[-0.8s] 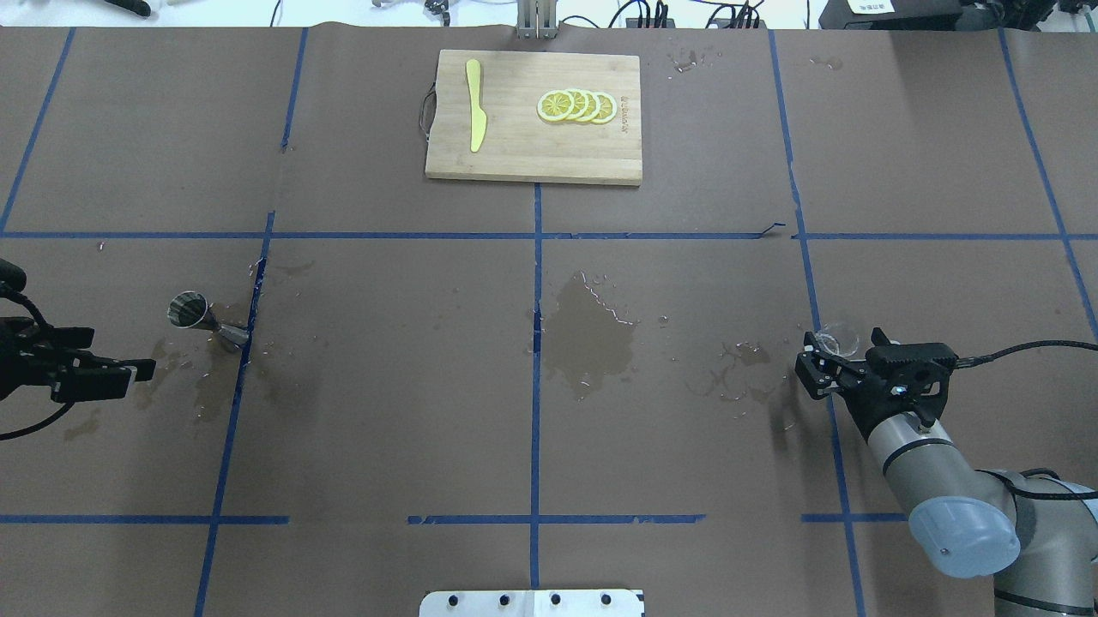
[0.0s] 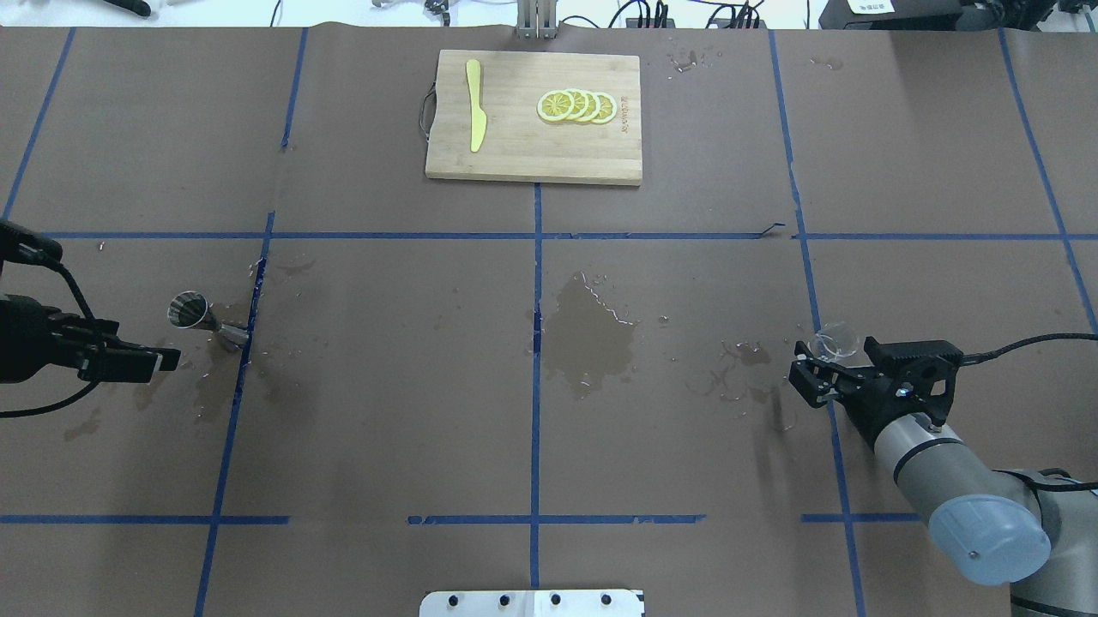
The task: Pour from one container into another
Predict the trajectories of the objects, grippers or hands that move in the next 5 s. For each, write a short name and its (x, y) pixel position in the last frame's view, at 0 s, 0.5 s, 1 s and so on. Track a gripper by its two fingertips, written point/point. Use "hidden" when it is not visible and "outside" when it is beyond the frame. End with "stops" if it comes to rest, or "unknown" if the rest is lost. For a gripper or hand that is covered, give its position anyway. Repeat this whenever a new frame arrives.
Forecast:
robot's left gripper: (119, 330)/(176, 357) (124, 242)/(192, 271) (110, 157)/(187, 191) (118, 113)/(195, 148) (94, 78)/(170, 115) outside/(66, 63) outside outside outside outside outside
robot's right gripper: (799, 344)/(863, 340) (823, 369)/(887, 364) (834, 392)/(904, 384) (881, 374)/(961, 367) (911, 301)/(997, 284) (1005, 216)/(1087, 192) outside outside outside outside outside

